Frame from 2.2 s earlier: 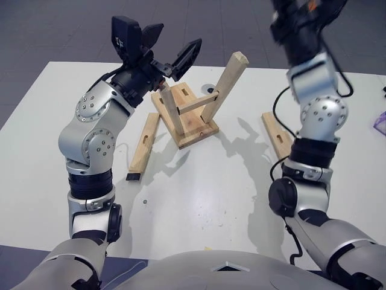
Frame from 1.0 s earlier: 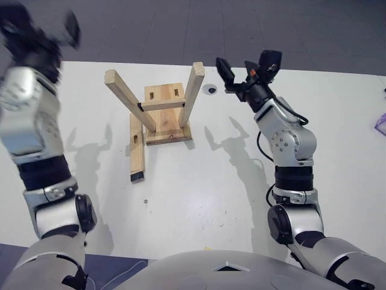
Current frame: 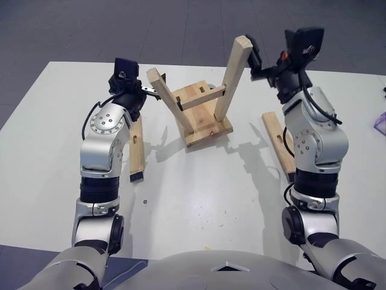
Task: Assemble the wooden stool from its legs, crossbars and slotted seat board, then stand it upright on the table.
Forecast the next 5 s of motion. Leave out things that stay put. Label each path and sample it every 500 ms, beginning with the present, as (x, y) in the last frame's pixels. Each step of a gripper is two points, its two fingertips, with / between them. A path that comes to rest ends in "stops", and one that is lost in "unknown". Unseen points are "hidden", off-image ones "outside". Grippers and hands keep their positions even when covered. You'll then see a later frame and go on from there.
wooden stool seat with two legs and crossbar: (204, 100) (203, 109) (199, 111) (197, 112) (197, 112) (204, 110) (208, 111) stops
left gripper: (116, 72)/(165, 74) (104, 64)/(155, 64) (104, 65)/(154, 65) (103, 65)/(153, 65) (101, 67)/(150, 66) (113, 70)/(162, 75) (128, 86)/(175, 95) (141, 87)/(188, 97) (159, 52)/(212, 62) (170, 31)/(226, 41) (159, 27)/(218, 34)
right gripper: (247, 35)/(286, 30) outside (223, 0)/(252, 14) (213, 14)/(244, 23) (251, 9)/(281, 21) (260, 54)/(290, 63) (249, 81)/(280, 88) (261, 58)/(293, 67) (282, 22)/(319, 30) (290, 0)/(328, 12) (276, 9)/(311, 24)

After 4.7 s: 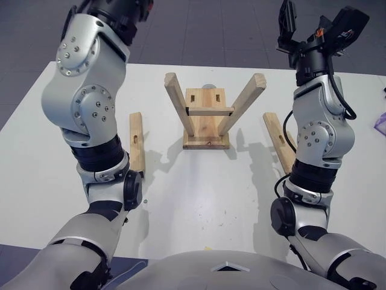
wooden stool seat with two legs and crossbar: (209, 113) (209, 113) (209, 114) (170, 130) (159, 134) (157, 134) (188, 131) (208, 127) (211, 126) (216, 126) (221, 125)
slotted wooden leg: (137, 147) (137, 147) (137, 147) (134, 147) (128, 147) (126, 145) hidden hidden hidden hidden hidden
left gripper: outside (159, 27)/(218, 34) (100, 7)/(163, 11) (23, 10)/(84, 7) (38, 55)/(71, 44) (80, 80)/(112, 83) (145, 83)/(173, 97) (160, 78)/(190, 90) (150, 71)/(182, 79) (150, 58)/(184, 66) (150, 46)/(186, 53)
right gripper: (286, 0)/(322, 16) (268, 16)/(303, 29) (272, 2)/(314, 10) (191, 115)/(218, 94) (213, 105)/(243, 87) (217, 105)/(247, 89) (215, 114)/(243, 95) (233, 140)/(257, 119) (255, 145)/(281, 127) (271, 132)/(300, 120) (286, 119)/(319, 112)

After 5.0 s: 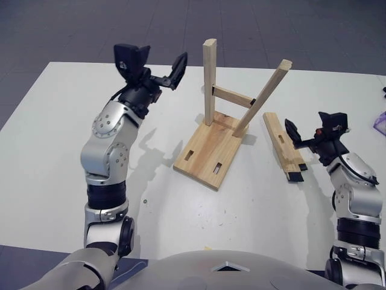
slotted wooden leg: (282, 146) (279, 146) (274, 147) stops
short wooden crossbar: (295, 150) (295, 150) (295, 150) (306, 132) (332, 87) (289, 26) (232, 39) (218, 47) (216, 42) (104, 72) (104, 104)
left gripper: (150, 46)/(186, 53) (135, 65)/(171, 69) (135, 66)/(171, 71) (132, 60)/(168, 64) (125, 42)/(163, 42) (167, 8)/(209, 8) (189, 11)/(231, 1) (196, 14)/(221, 8) (196, 10)/(217, 4) (88, 50)/(103, 51) (89, 86)/(100, 85)
right gripper: (286, 119)/(319, 112) (289, 145)/(320, 138) (285, 151)/(310, 144) (300, 134)/(318, 130) (325, 92)/(343, 91) (279, 26)/(301, 19) (227, 49)/(244, 35) (213, 60)/(228, 45) (214, 59)/(229, 43) (225, 62)/(261, 31) (225, 65)/(269, 30)

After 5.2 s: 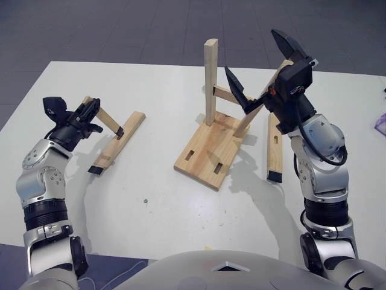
slotted wooden leg: (118, 143) (118, 144) (121, 144) (123, 144) (125, 144) stops
short wooden crossbar: (104, 117) (104, 121) (108, 123) (112, 124) (115, 124) (118, 123) stops
left gripper: (89, 101)/(99, 99) (90, 106)/(100, 105) (96, 108)/(105, 106) (102, 110)/(111, 108) (95, 71)/(116, 74) (85, 22)/(122, 30) (101, 54)/(136, 63) (98, 69)/(135, 75) (81, 57)/(123, 63) (90, 88)/(126, 97) (109, 136)/(133, 146)
right gripper: (226, 66)/(272, 30) (223, 68)/(269, 31) (221, 67)/(267, 29) (220, 66)/(265, 28) (218, 66)/(263, 28) (217, 66)/(262, 28) (217, 65)/(262, 28) (216, 64)/(262, 27) (215, 64)/(261, 27) (217, 66)/(262, 29) (219, 67)/(265, 31)

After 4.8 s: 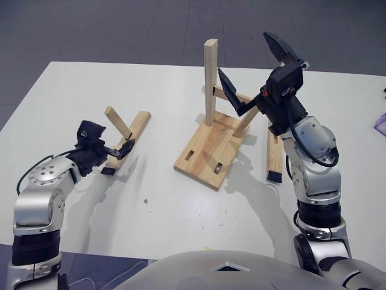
wooden stool seat with two legs and crossbar: (221, 125) (221, 125) (221, 125) (221, 125) (221, 125) (221, 125) (221, 125) (221, 125) (244, 93) (253, 82) (256, 81)
slotted wooden leg: (127, 143) (127, 143) (114, 76) (166, 19) (218, 52) (225, 63) (230, 102) (234, 141) (260, 114) (301, 87) (306, 85)
slotted wooden leg: (274, 147) (274, 147) (274, 147) (274, 147) (274, 147) (274, 147) (274, 147) (274, 147) (274, 147) (282, 147) (284, 147)
short wooden crossbar: (118, 123) (119, 123) (95, 60) hidden (189, 31) (199, 50) (210, 99) (221, 148) (236, 134) (272, 91) (275, 86)
left gripper: (106, 127)/(134, 140) (113, 149)/(130, 155) (98, 99)/(116, 101) (144, 33)/(168, 50) (183, 72)/(199, 90) (179, 70)/(196, 88) (134, 45)/(164, 59) (90, 19)/(131, 29) (110, 40)/(150, 52) (121, 51)/(159, 64) (127, 57)/(164, 69)
right gripper: (218, 68)/(264, 32) (220, 66)/(265, 30) (225, 59)/(271, 27) (241, 10)/(254, 31) (246, 2)/(244, 24) (238, 20)/(243, 45) (239, 66)/(246, 83) (239, 111)/(249, 121) (252, 95)/(266, 96) (306, 62)/(320, 67) (312, 61)/(326, 66)

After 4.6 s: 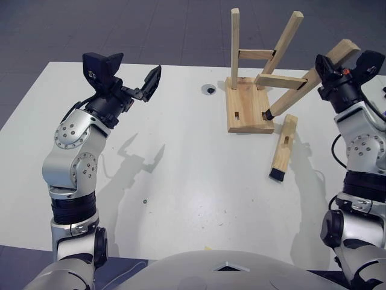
wooden stool seat with two legs and crossbar: (255, 81) (257, 81) (259, 82) (255, 80) (251, 78) (250, 78) (249, 79) (249, 79) (254, 78) (271, 75) (277, 76)
slotted wooden leg: (310, 81) (305, 85) (301, 90) (296, 87) (291, 85) (288, 84) (286, 84) (285, 84) (285, 84) (286, 83) (280, 87)
short wooden crossbar: (280, 82) (274, 87) (267, 93) (263, 90) (258, 88) (255, 86) (252, 85) (250, 85) (251, 84) (255, 79) (256, 78)
left gripper: (123, 53)/(160, 65) (128, 57)/(164, 70) (132, 62)/(168, 75) (135, 63)/(171, 77) (138, 64)/(174, 79) (141, 65)/(176, 80) (143, 66)/(178, 80) (145, 67)/(180, 81) (146, 69)/(181, 83) (148, 73)/(181, 87) (144, 79)/(177, 91)
right gripper: (318, 55)/(332, 61) (311, 63)/(325, 67) (303, 70)/(317, 72) (292, 72)/(307, 75) (281, 74)/(296, 78) (281, 56)/(299, 63) (283, 33)/(307, 44) (286, 12)/(314, 25) (289, 0)/(319, 11) (297, 18)/(322, 34) (303, 108)/(333, 115)

